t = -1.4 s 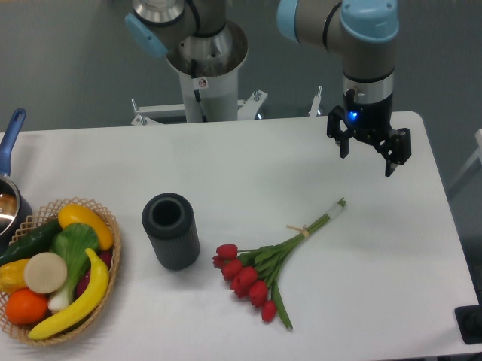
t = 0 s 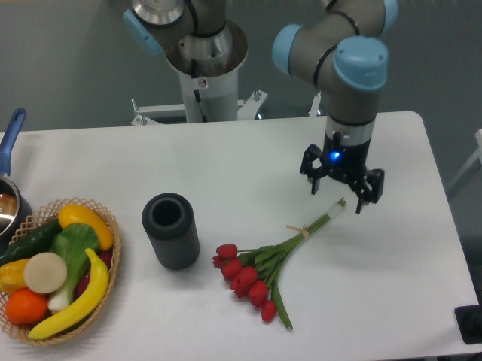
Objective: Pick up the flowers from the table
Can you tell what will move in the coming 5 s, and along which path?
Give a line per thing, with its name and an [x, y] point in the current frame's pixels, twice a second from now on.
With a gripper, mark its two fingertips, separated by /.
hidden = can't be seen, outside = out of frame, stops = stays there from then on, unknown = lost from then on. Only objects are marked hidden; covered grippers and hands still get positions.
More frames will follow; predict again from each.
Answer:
gripper: [357, 209]/[316, 192] [335, 230]/[297, 209] [313, 245]/[281, 220] [304, 253]/[273, 228] [299, 257]/[266, 234] [293, 260]/[261, 237] [292, 260]/[261, 238] [289, 259]/[263, 241] [285, 257]/[267, 245] [284, 256]/[271, 247] [288, 253]/[275, 245]

